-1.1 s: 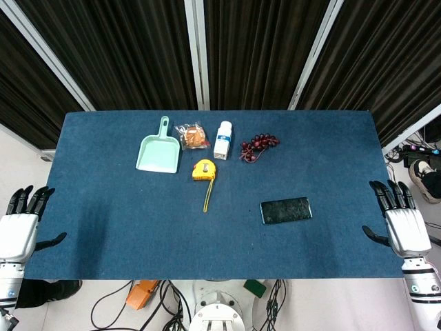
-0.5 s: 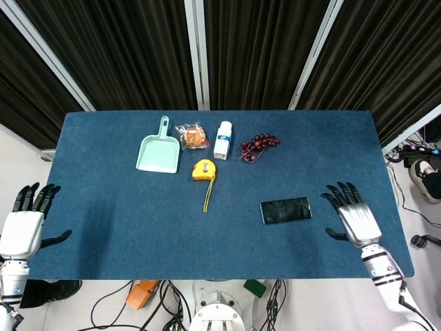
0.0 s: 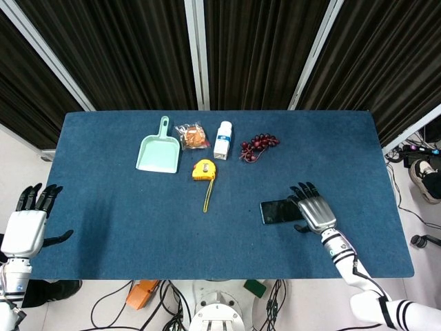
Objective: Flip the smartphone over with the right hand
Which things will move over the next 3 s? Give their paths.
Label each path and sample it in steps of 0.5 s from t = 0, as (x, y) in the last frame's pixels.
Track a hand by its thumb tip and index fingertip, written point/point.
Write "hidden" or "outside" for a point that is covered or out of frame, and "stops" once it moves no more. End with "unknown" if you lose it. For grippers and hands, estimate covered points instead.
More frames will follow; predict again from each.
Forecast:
teal smartphone: (286, 210) (286, 210) (286, 209) (291, 204) (290, 195) (287, 191) (287, 191)
right robot hand: (295, 226)/(287, 198) (290, 224)/(283, 198) (290, 221)/(283, 196) (296, 213)/(288, 194) (294, 200)/(287, 183) (307, 192)/(302, 168) (327, 194)/(325, 160)

